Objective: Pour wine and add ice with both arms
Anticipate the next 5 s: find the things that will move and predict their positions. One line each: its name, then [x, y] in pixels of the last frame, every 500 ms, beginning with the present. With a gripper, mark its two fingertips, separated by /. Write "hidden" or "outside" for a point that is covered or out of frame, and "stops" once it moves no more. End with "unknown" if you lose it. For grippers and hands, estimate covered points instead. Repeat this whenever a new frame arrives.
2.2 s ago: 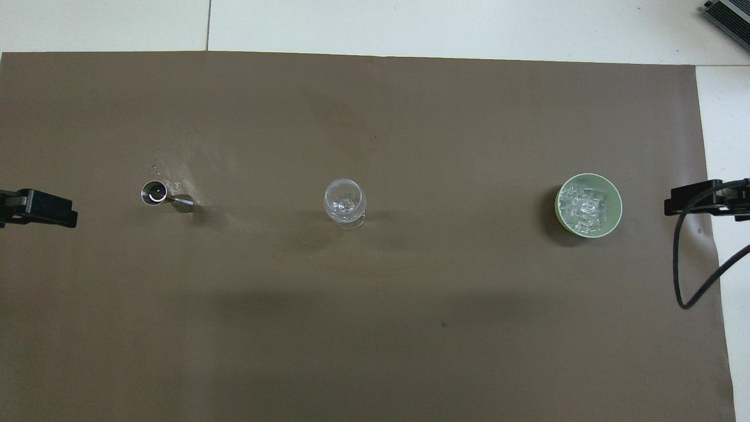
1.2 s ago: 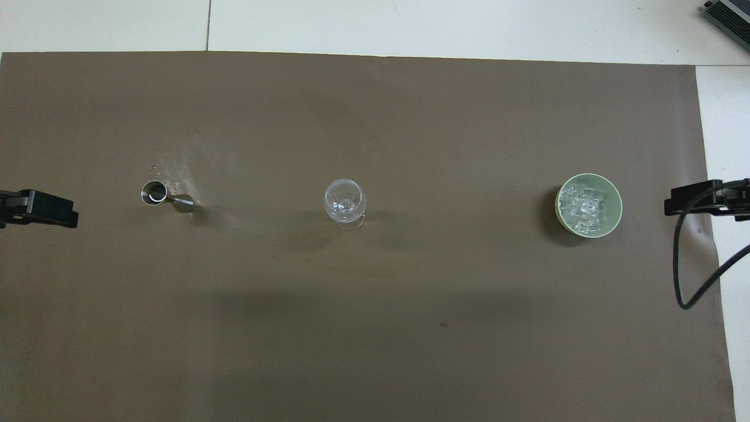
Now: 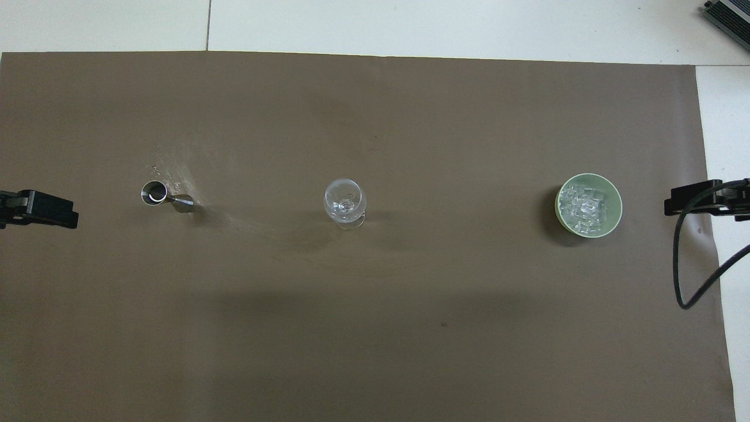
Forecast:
robot's left gripper: [70, 220]/[4, 221] [70, 220]/[3, 221] [70, 220]/[3, 221] [66, 216]/outside [67, 161]/[12, 196] [106, 121]/[85, 178] [146, 124]/[131, 178] [158, 152]/[141, 205] [142, 166]/[130, 223] [142, 169]/[133, 226] [145, 185]/[139, 240]

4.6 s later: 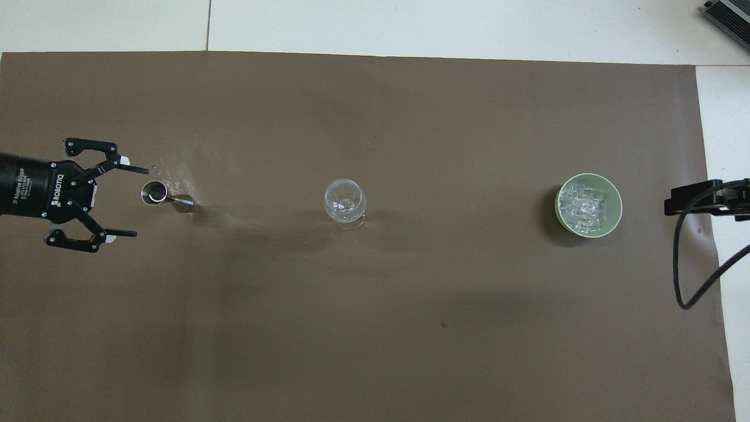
robot's left gripper: [144, 173]/[134, 230] [147, 195]/[141, 249] [129, 199]/[131, 253] [131, 194]/[134, 244] [121, 191]/[123, 242] [112, 187]/[116, 234] [116, 185]/[119, 230] [131, 187]/[132, 230] [147, 184]/[150, 224] [156, 180]/[161, 219] [161, 178]/[166, 218]

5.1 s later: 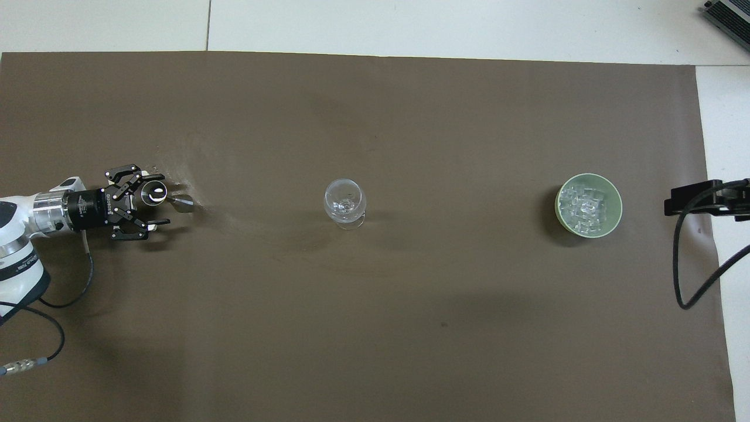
steel jigger: [166, 197] [166, 197] [166, 197] [166, 197] [166, 197] [166, 197] [167, 197] [167, 198] [165, 197] [172, 191] [202, 184]
robot's left gripper: [162, 177]/[167, 218] [169, 177]/[173, 217] [170, 177]/[175, 218] [171, 179]/[176, 217] [170, 179]/[174, 217] [172, 182]/[175, 213] [174, 189]/[176, 207] [174, 194]/[175, 203] [173, 193]/[174, 202] [179, 187]/[180, 196] [210, 179]/[210, 189]

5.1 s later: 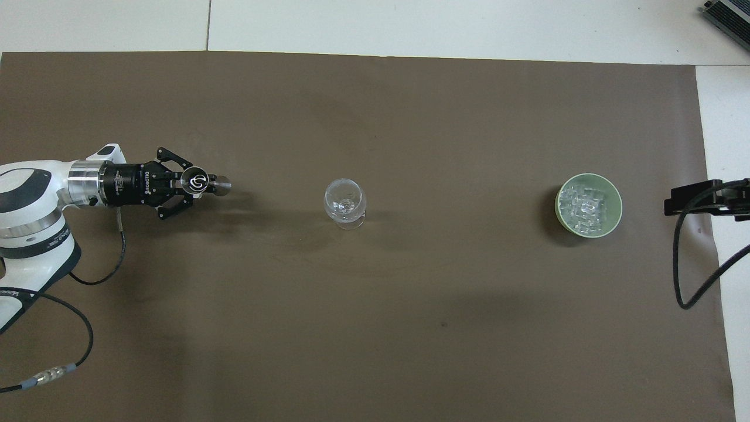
steel jigger: [205, 183] [221, 174] [241, 169] [261, 166] [277, 155] [288, 138] [294, 143] [301, 147] [304, 149] [312, 151] [315, 153]
robot's left gripper: [213, 178]/[213, 188] [229, 168]/[229, 178] [248, 163]/[248, 174] [268, 161]/[267, 172] [283, 152]/[283, 163] [290, 131]/[291, 142] [293, 139]/[293, 151] [301, 143]/[301, 154] [303, 141]/[303, 152] [313, 140]/[311, 151] [314, 137]/[311, 148]

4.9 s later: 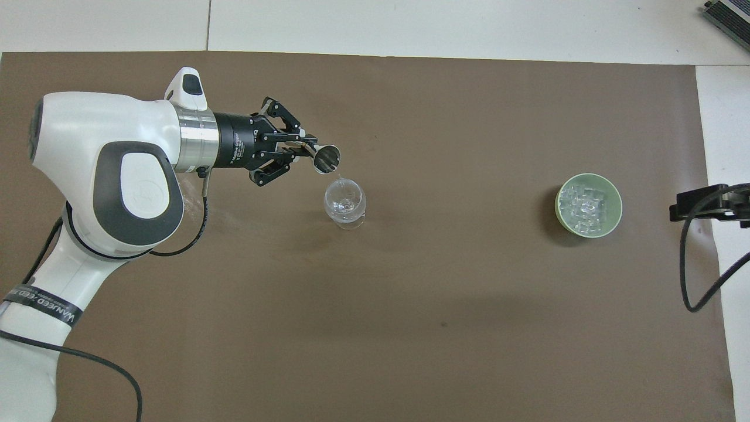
robot's left gripper: [312, 137]/[310, 148] [311, 137]/[307, 148] [315, 140]/[311, 150] [315, 137]/[310, 147] [318, 138]/[312, 148] [319, 137]/[313, 146] [315, 138]/[309, 145] [322, 139]/[315, 145] [325, 139]/[317, 144] [326, 139]/[318, 144] [328, 147]/[320, 153]
robot's right gripper: [742, 219]/[676, 213] [742, 219]/[676, 213] [743, 219]/[677, 213] [743, 219]/[677, 213] [743, 219]/[677, 213] [743, 220]/[677, 213] [743, 220]/[677, 213] [743, 220]/[677, 213] [744, 220]/[678, 213] [741, 221]/[675, 216] [706, 212]/[648, 220]

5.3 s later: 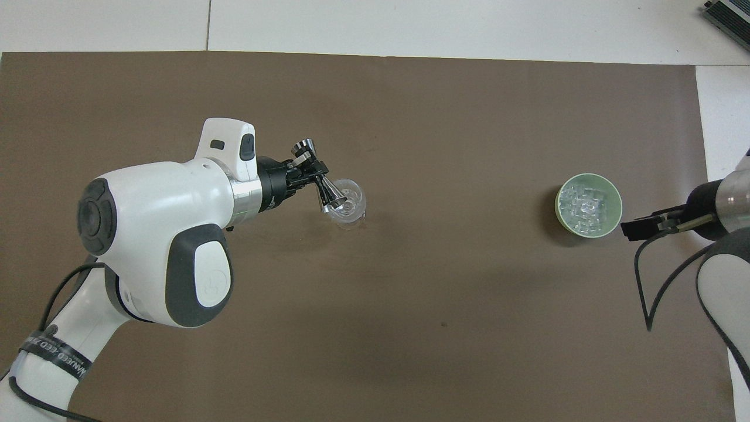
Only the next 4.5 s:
steel jigger: [320, 176] [297, 189] [270, 194] [236, 190] [212, 183] [191, 176] [164, 181] [157, 183] stops
robot's left gripper: [322, 166]/[316, 172] [299, 176]/[294, 184] [274, 181]/[271, 191] [240, 179]/[238, 189] [208, 169]/[207, 179] [198, 171]/[199, 180] [169, 176]/[170, 185] [165, 179]/[166, 188] [159, 172]/[164, 194] [145, 166]/[151, 207]
robot's right gripper: [677, 212]/[625, 228] [652, 209]/[611, 236] [632, 195]/[596, 224] [611, 186]/[580, 214] [600, 196]/[580, 214] [600, 197]/[581, 213] [599, 200]/[585, 211] [596, 202]/[587, 210] [595, 203]/[587, 210] [605, 202]/[595, 208]

